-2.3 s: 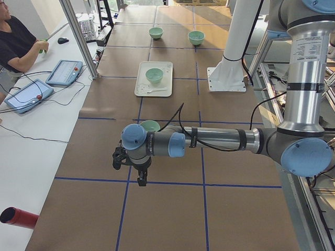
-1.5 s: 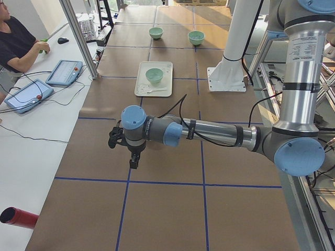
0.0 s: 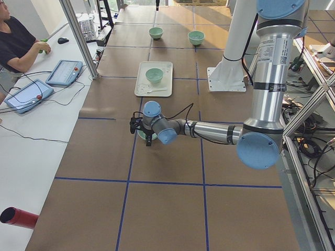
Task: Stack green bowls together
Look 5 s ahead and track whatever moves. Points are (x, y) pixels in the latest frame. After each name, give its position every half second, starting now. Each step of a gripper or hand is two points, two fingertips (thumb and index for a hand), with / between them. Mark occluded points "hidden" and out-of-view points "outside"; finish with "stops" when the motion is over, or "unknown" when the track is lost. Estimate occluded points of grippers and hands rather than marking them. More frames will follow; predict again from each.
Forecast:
green bowl: (148, 133) (149, 130) (149, 126) (144, 102) (143, 86) (144, 73) (148, 70) (152, 70) (154, 72) stops
green bowl: (155, 33) (155, 33) (155, 33) (155, 33) (155, 33) (155, 33) (155, 33) (152, 30) (149, 27) stops
robot's left gripper: (148, 144)/(148, 132) (149, 144)/(150, 136) (152, 135)/(152, 134) (151, 113)/(151, 112) (144, 87)/(144, 86) (148, 78)/(148, 77) (152, 76)/(152, 75) (157, 74)/(157, 74) (158, 77)/(157, 76) (157, 77)/(157, 77) (156, 78)/(155, 75)
robot's right gripper: (158, 11)/(158, 8) (158, 13)/(158, 10) (159, 16)/(159, 13) (157, 19)/(157, 16) (155, 27)/(155, 23) (156, 30)/(156, 27) (156, 30)/(156, 30) (152, 27)/(152, 27) (150, 25)/(150, 25) stops

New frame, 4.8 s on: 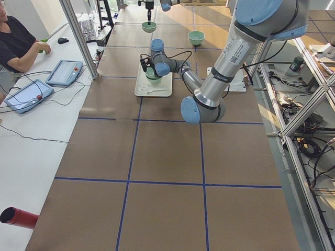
green bowl: (149, 27) (148, 27) (147, 33) (146, 39) (149, 50) (153, 61) (154, 66) (154, 69) stops
person's hand: (46, 44)/(48, 53) (46, 44)/(48, 53) (46, 44)/(48, 53) (46, 44)/(48, 53) (46, 44)/(48, 53) (47, 44)/(49, 52) (47, 43)/(49, 50) (47, 41)/(50, 48) (47, 40)/(50, 46) (45, 38)/(48, 44) (43, 36)/(46, 42)
robot's left gripper: (156, 77)/(156, 76) (154, 79)/(152, 71) (147, 81)/(145, 70) (138, 90)/(138, 78) (125, 105)/(128, 93) (117, 122)/(122, 110) (113, 138)/(120, 125) (115, 143)/(121, 129) (115, 144)/(121, 130) (116, 146)/(122, 132) (123, 153)/(129, 138)
robot's right gripper: (149, 25)/(149, 25) (148, 25)/(148, 25) (143, 25)/(143, 25) (144, 35)/(144, 35) (149, 50)/(149, 50) (154, 59)/(154, 59) (154, 63)/(154, 63) (153, 64)/(153, 64) (151, 65)/(151, 62) (144, 51)/(145, 47) (146, 28)/(145, 23)

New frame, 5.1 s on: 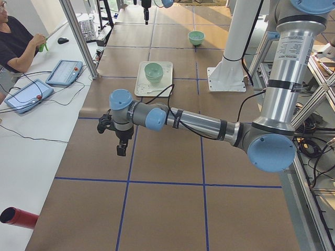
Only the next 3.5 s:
person's hand: (43, 36)/(46, 42) (43, 37)/(46, 43) (44, 38)/(47, 43) (45, 39)/(47, 45) (47, 40)/(49, 47) (48, 41)/(50, 49) stops
robot's left gripper: (124, 155)/(130, 140) (131, 166)/(136, 149) (137, 177)/(140, 159) (142, 183)/(145, 164) stops
robot's right gripper: (147, 25)/(146, 20) (154, 13)/(151, 8) (160, 7)/(158, 3) (161, 5)/(160, 1) (162, 3)/outside stops

